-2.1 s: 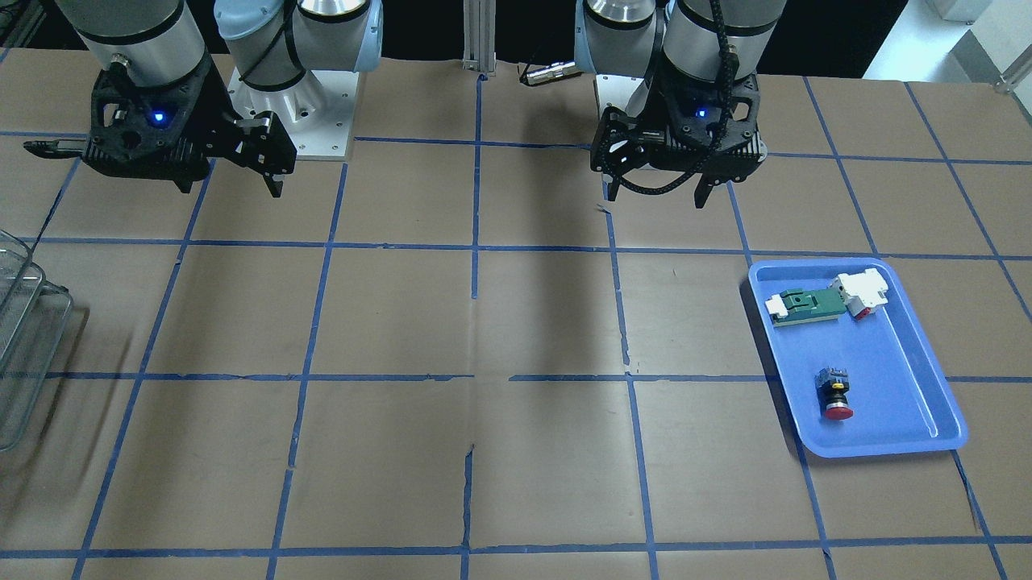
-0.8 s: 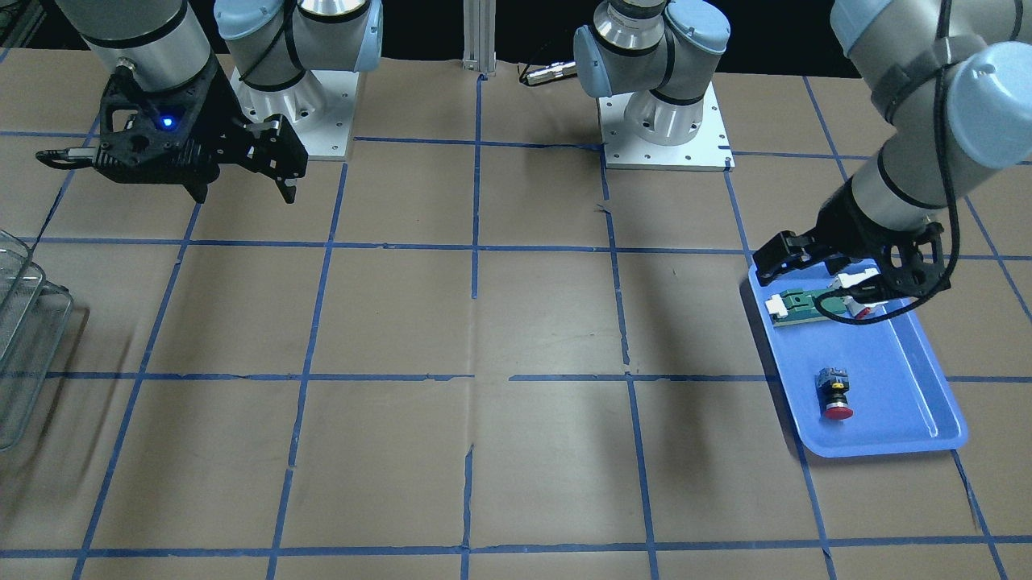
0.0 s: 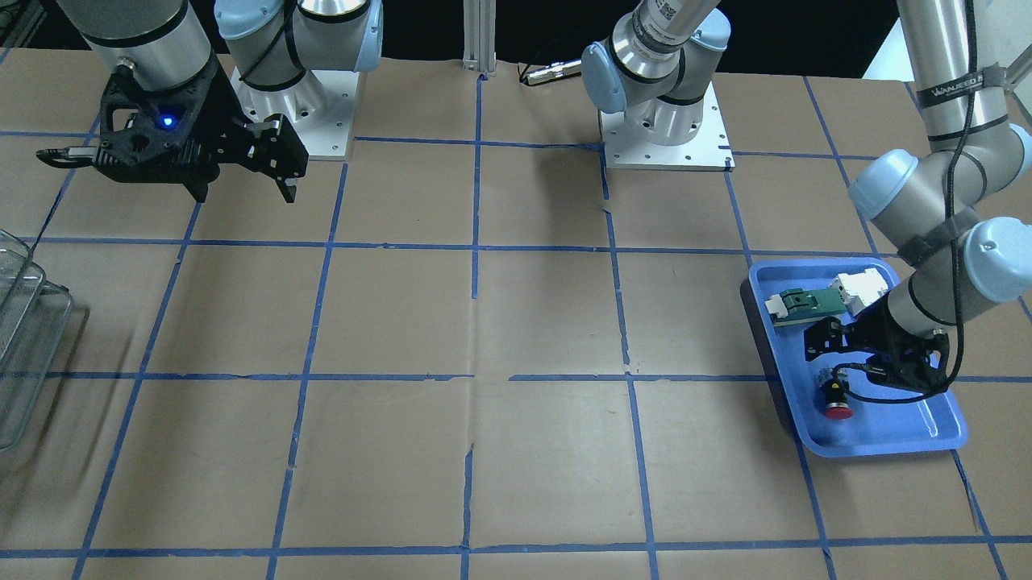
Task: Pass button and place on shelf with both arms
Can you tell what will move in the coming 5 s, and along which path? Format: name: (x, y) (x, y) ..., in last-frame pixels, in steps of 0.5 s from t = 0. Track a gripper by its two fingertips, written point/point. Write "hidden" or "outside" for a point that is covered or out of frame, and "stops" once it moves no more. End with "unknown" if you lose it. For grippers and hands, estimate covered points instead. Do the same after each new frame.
red push button: (835, 393) (836, 394) (838, 395) (811, 387) (688, 348) (565, 310) (465, 274) (393, 242) (349, 222) (330, 213) (322, 205)
robot's left gripper: (864, 366)/(807, 357) (858, 379)/(806, 367) (839, 379)/(815, 373) (843, 386)/(823, 376) (753, 392)/(736, 373) (595, 341)/(589, 317) (485, 291)/(487, 267) (402, 264)/(411, 243) (377, 253)/(387, 231) (362, 248)/(372, 227) (348, 239)/(359, 218)
robot's right gripper: (285, 196)/(204, 196) (286, 197)/(205, 197) (288, 197)/(207, 196) (286, 196)/(205, 196) (260, 198)/(178, 195) (250, 185)/(164, 195) (254, 157)/(178, 200) (264, 155)/(213, 215) (271, 163)/(229, 229) (296, 159)/(253, 219) (319, 152)/(280, 210)

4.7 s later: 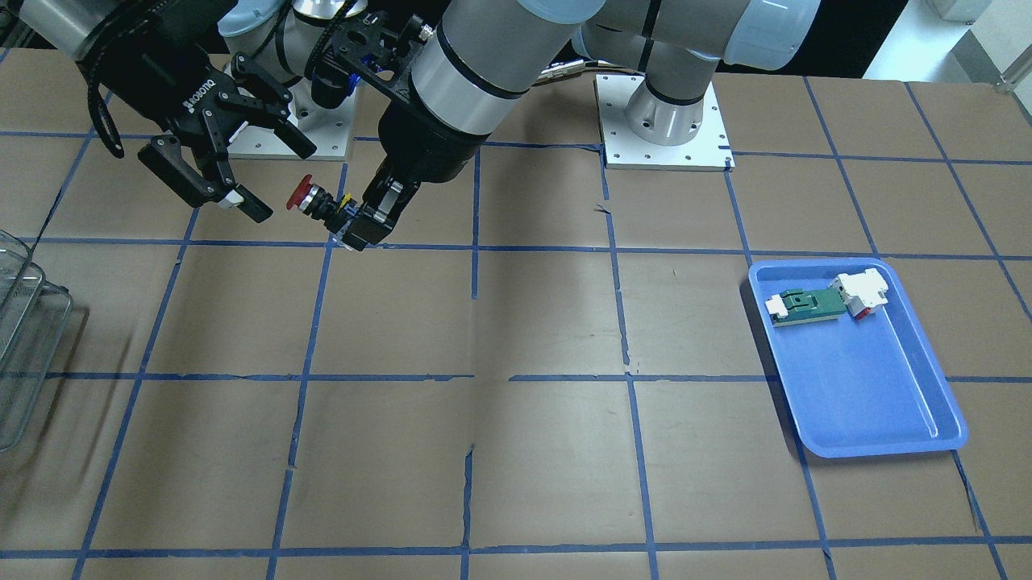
red push button: (322, 209) (321, 203) (319, 196) (318, 189) (318, 193) (289, 208) (238, 230) (186, 253) (78, 262) (5, 266) hidden
robot's left gripper: (353, 243)/(364, 222) (346, 236)/(358, 216) (344, 229)/(355, 210) (343, 224)/(354, 204) (342, 221)/(353, 201) (342, 220)/(365, 167) (470, 244)/(463, 178) (643, 281)/(596, 223) (744, 260)/(665, 224) (774, 222)/(685, 207) (768, 203)/(683, 199)
robot's right gripper: (308, 156)/(266, 215) (322, 151)/(283, 209) (323, 150)/(286, 205) (322, 161)/(298, 197) (320, 162)/(300, 191) (320, 160)/(302, 185) (307, 170)/(289, 194) (202, 218)/(180, 243) (98, 246)/(73, 271) outside outside

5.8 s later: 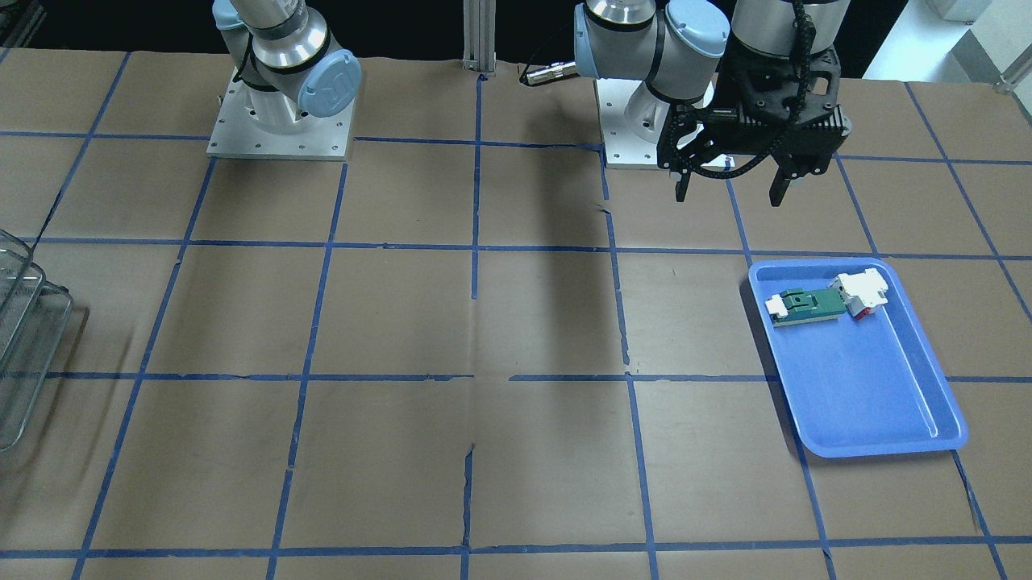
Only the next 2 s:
robot's right gripper: outside outside (87, 201)/(7, 238) (250, 185)/(162, 210) (268, 164)/(181, 167)

